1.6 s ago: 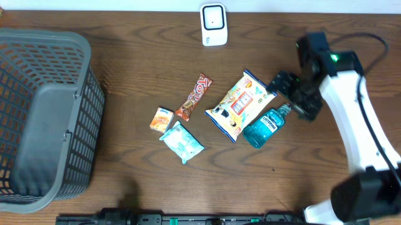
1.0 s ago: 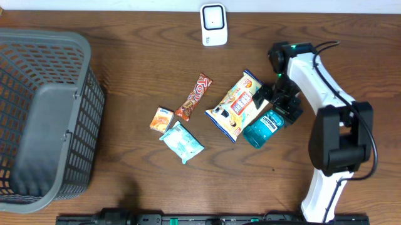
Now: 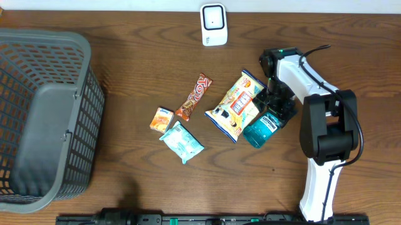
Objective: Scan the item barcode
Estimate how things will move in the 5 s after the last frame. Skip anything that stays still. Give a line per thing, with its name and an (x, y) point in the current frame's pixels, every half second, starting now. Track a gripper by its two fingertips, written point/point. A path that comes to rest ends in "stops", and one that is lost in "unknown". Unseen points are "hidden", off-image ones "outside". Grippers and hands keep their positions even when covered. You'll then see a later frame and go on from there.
teal mouthwash bottle: (266, 126) (261, 125) (256, 123) (249, 122) (240, 121) (231, 120) (226, 119) (226, 119) (226, 119) (229, 115) (221, 116)
yellow snack bag: (239, 106) (236, 104) (232, 103) (226, 102) (215, 101) (205, 100) (198, 99) stops
red candy bar: (194, 97) (194, 97) (194, 97) (192, 97) (186, 97) (180, 96) (176, 96) stops
robot's right gripper: (262, 112)/(281, 126) (266, 115)/(279, 125) (264, 117)/(278, 125) (236, 105)/(249, 113) (213, 102)/(222, 103) (212, 103)/(229, 106) (231, 106)/(261, 102) (208, 127)/(239, 116) (213, 131)/(242, 121) (230, 135)/(243, 132) (230, 132)/(238, 130)

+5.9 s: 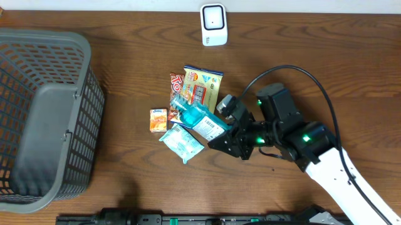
teal mouthwash bottle: (202, 119) (199, 125) (199, 126) (202, 123) (207, 118) (211, 114) (213, 103) (215, 93) (214, 84) (207, 59) (201, 38)
robot's left gripper: outside outside (11, 170)/(78, 169) (57, 131)/(103, 133) (67, 128)/(110, 130) (96, 129)/(131, 127) (104, 121)/(138, 123) (115, 128)/(146, 128) (121, 144)/(150, 143) stops
robot's right gripper: (210, 143)/(215, 136) (208, 150)/(211, 143) (208, 152)/(211, 145) (213, 145)/(217, 138) (214, 143)/(218, 136) (220, 138)/(225, 132) (228, 137)/(234, 132) (229, 130)/(236, 125) (229, 103)/(236, 97) (230, 69)/(236, 62) (221, 42)/(226, 36)

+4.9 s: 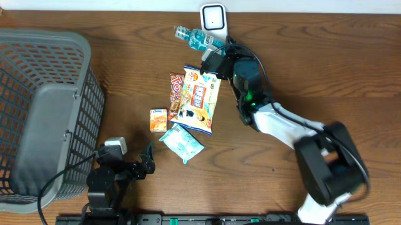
teal mouthwash bottle: (202, 40) (201, 28) (206, 6) (211, 8) (217, 2) hidden hidden hidden hidden hidden hidden
robot's right gripper: (222, 45)/(227, 38) (217, 28)/(221, 22) (227, 8)/(230, 2) (229, 9)/(232, 3) (301, 13)/(307, 5) (379, 71)/(389, 69) (400, 110)/outside (400, 111)/outside (361, 37)/(386, 49) (223, 59)/(246, 68) (176, 79)/(206, 81)

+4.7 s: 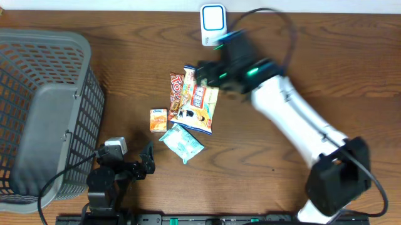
yellow snack bag: (198, 99) (198, 99) (197, 100) (197, 101) (190, 103) (191, 111) (182, 111) (202, 134) (219, 146) (226, 139) (240, 136)
robot's right gripper: (191, 77)/(220, 80) (176, 82)/(205, 83) (177, 93)/(202, 92) (191, 98)/(198, 97) (185, 102)/(185, 102) (187, 108)/(187, 108) (180, 110)/(180, 110) (202, 134)/(202, 134) (217, 146)/(217, 146) (226, 138)/(226, 138) (238, 135)/(238, 135)

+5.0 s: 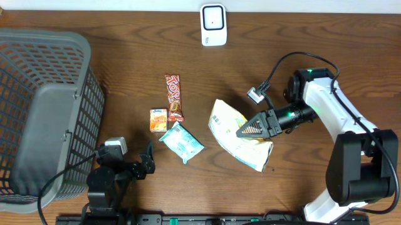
yellow snack bag: (240, 136) (238, 128) (250, 98) (249, 74) (239, 54) (231, 41) (239, 55) (304, 67) (357, 79) (377, 95) (377, 94)
robot's right gripper: (238, 135)/(238, 135) (235, 124)/(235, 124) (247, 97)/(247, 97) (241, 55)/(241, 55) (226, 33)/(226, 33) (221, 34)/(221, 34) (233, 51)/(233, 51) (305, 60)/(305, 60) (382, 77)/(382, 77) (379, 73)/outside (347, 29)/(366, 56)

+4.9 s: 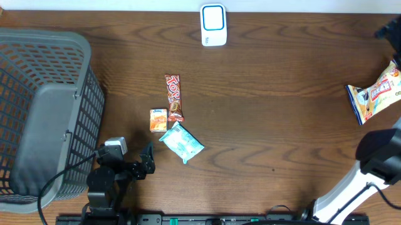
red candy bar: (174, 97) (174, 97) (174, 97) (174, 97) (175, 97) (176, 97) (179, 104) (179, 98) (177, 91) (175, 94) (190, 118)
robot's right gripper: (370, 31)/(390, 59) (242, 43)/(272, 55) (177, 84)/(205, 79) (164, 88)/(185, 83) (165, 96)/(177, 92) (178, 97)/(180, 97) (182, 105)/(182, 105) (186, 106)/(186, 106) (174, 90)/(174, 90) (171, 93)/(171, 93) (185, 119)/(185, 119)

